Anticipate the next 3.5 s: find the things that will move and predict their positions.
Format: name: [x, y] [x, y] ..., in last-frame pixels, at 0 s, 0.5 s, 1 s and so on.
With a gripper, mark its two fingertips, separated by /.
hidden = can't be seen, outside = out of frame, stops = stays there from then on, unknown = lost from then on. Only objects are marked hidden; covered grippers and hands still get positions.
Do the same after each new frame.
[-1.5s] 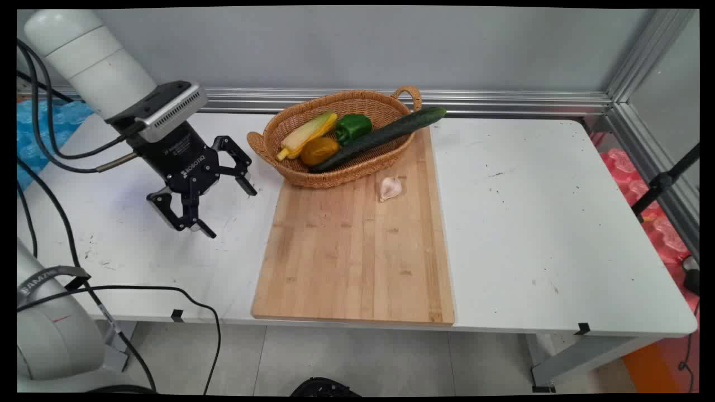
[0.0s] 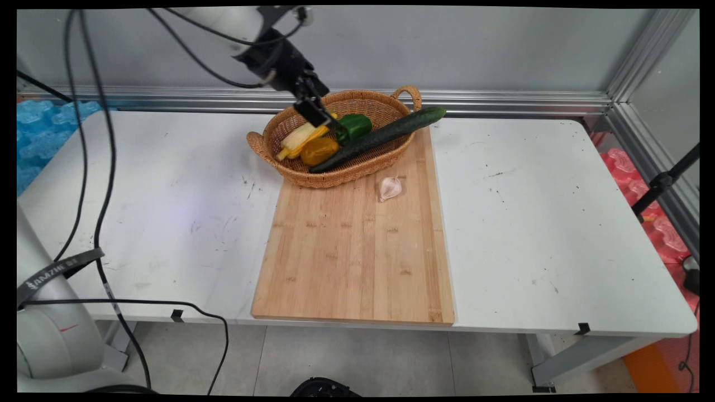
long green cucumber: [380, 136] [380, 136] [380, 136] [382, 132] [388, 121] [394, 109] [380, 142] [364, 177]
black two-finger gripper: [338, 131]/[334, 118] [359, 136]/[350, 117] [372, 142]/[362, 124] [379, 140]/[369, 125] [385, 129]/[377, 115] [391, 117]/[385, 106] [376, 150]/[372, 138] [361, 185]/[358, 172]

